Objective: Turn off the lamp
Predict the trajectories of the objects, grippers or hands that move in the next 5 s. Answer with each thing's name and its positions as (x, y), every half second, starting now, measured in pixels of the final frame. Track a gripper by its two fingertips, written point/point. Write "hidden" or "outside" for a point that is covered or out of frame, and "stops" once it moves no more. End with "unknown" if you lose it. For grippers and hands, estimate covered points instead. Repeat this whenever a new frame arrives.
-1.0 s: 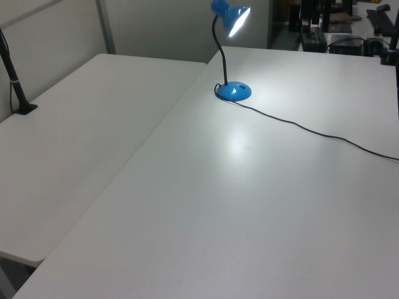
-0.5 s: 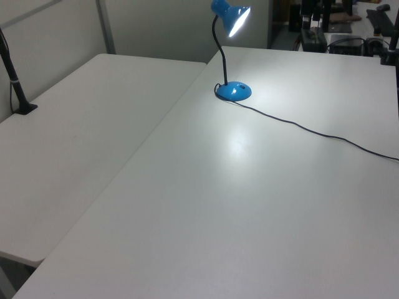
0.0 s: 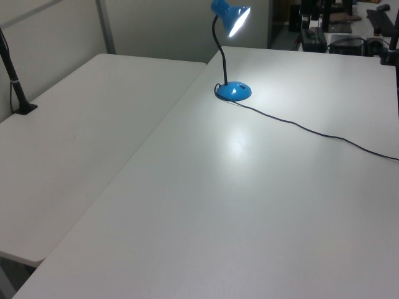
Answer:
gripper: (315, 20)/(305, 28) (310, 28)/(307, 30) (291, 37)/(291, 37) (270, 54)/(270, 54) (254, 75)/(254, 75) (249, 83)/(249, 83) (245, 84)/(244, 84) (244, 85)/(244, 85) (245, 83)/(244, 83) (257, 73)/(256, 74) (302, 44)/(298, 49)

